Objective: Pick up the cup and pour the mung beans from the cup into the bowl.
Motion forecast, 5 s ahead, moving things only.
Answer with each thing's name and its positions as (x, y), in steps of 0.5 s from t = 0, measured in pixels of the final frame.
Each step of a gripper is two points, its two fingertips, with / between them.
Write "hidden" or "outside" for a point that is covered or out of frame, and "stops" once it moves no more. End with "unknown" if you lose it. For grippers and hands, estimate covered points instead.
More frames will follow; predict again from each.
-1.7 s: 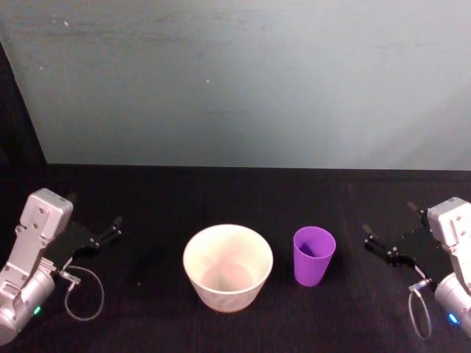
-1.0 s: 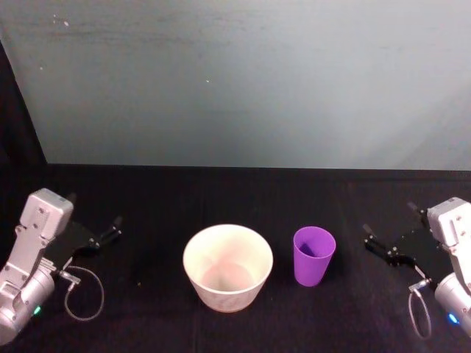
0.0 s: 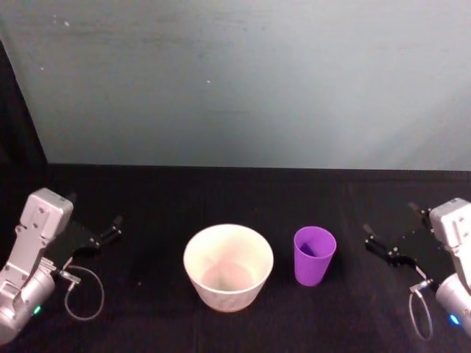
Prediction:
purple plastic cup: (313, 256) (313, 256) (313, 256) (313, 256) (313, 256) (313, 256) (313, 255) (312, 255) (312, 255) (312, 254) (334, 222)
robot's right gripper: (369, 232)/(411, 210) (377, 258)/(421, 236) (353, 281)/(393, 258) (322, 275)/(359, 252) (310, 270)/(347, 248) (299, 262)/(335, 240) (292, 257)/(327, 236) (289, 255)/(323, 233) (289, 253)/(322, 233) (292, 251)/(318, 235) (316, 222)/(344, 205)

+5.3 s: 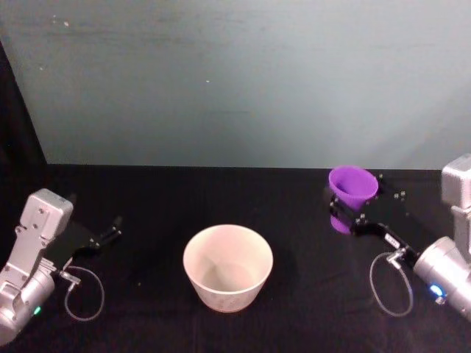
purple plastic cup: (351, 199) (359, 175) (362, 166) stops
robot's right gripper: (330, 191)/(360, 174) (337, 163)/(368, 145) stops

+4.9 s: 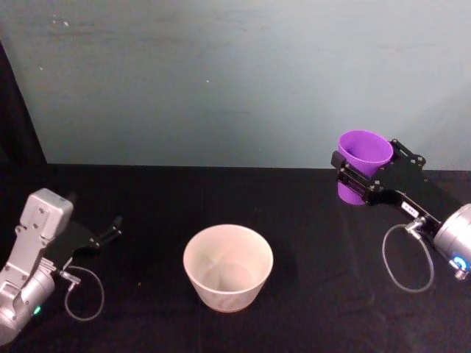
purple plastic cup: (362, 166) (362, 166) (362, 166) (362, 166) (362, 166) (362, 166) (362, 166) (362, 166) (362, 166) (354, 166) (333, 164)
robot's right gripper: (338, 160)/(370, 143) (338, 160)/(370, 143) (338, 160)/(370, 143) (338, 160)/(370, 143) (338, 160)/(370, 143) (338, 160)/(370, 142) (338, 160)/(370, 143) (338, 160)/(370, 143) (338, 160)/(370, 143) (333, 162)/(364, 144) (309, 160)/(339, 142)

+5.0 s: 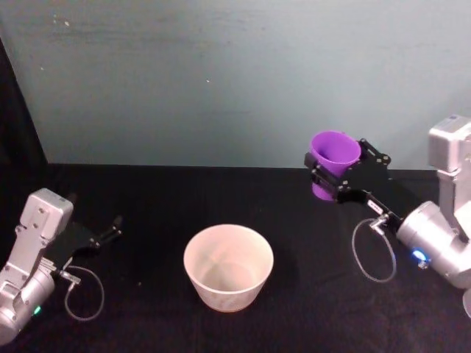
purple plastic cup: (333, 164) (321, 172) (304, 184) (293, 198) (290, 207) (286, 209) (280, 212) (276, 213) (276, 213) (275, 212) (282, 210)
green mung beans: hidden hidden (310, 192) (300, 204) (295, 212) (286, 216) (276, 221) (259, 233) (233, 267) (229, 272) (228, 274)
robot's right gripper: (309, 160)/(339, 142) (300, 172)/(328, 150) (285, 193)/(308, 164) (275, 212)/(289, 178) (275, 221)/(280, 188) (269, 225)/(270, 193) (267, 227)/(263, 197) (264, 229)/(256, 201) (265, 230)/(255, 203) (266, 228)/(254, 204) (266, 225)/(251, 204)

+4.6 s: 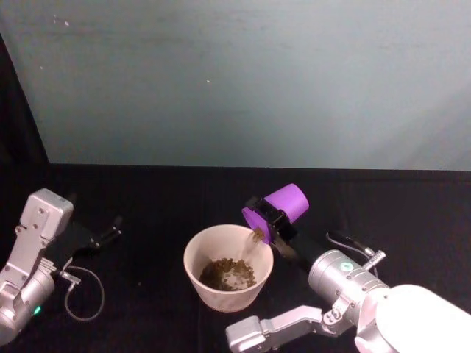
purple plastic cup: (275, 212) (284, 209) (292, 207) (301, 204) (334, 200) (345, 206) (346, 214) (354, 224) (361, 228) (359, 233) (352, 238)
robot's right gripper: (266, 228)/(253, 204) (267, 225)/(251, 205) (271, 225)/(254, 206) (286, 217)/(283, 189) (320, 208)/(341, 176) (324, 215)/(353, 188) (326, 220)/(357, 197) (335, 224)/(366, 205) (342, 229)/(374, 211) (342, 230)/(373, 214) (331, 234)/(361, 219)

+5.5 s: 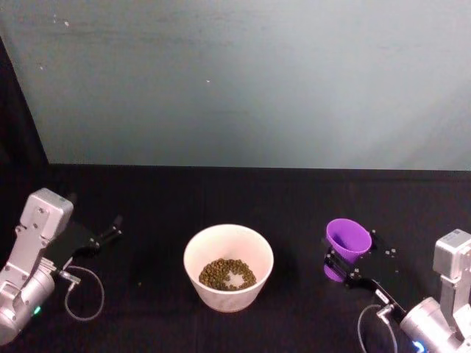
purple plastic cup: (346, 249) (336, 254) (334, 255) (332, 258) (330, 263) stops
robot's right gripper: (326, 244)/(353, 230) (316, 250)/(343, 234) (313, 252)/(338, 237) (313, 252)/(338, 237) (309, 256)/(343, 235) (309, 256)/(344, 235) (306, 254)/(341, 232) (318, 231)/(357, 210) (344, 201)/(390, 184) (386, 185)/(438, 172) (393, 191)/(445, 177)

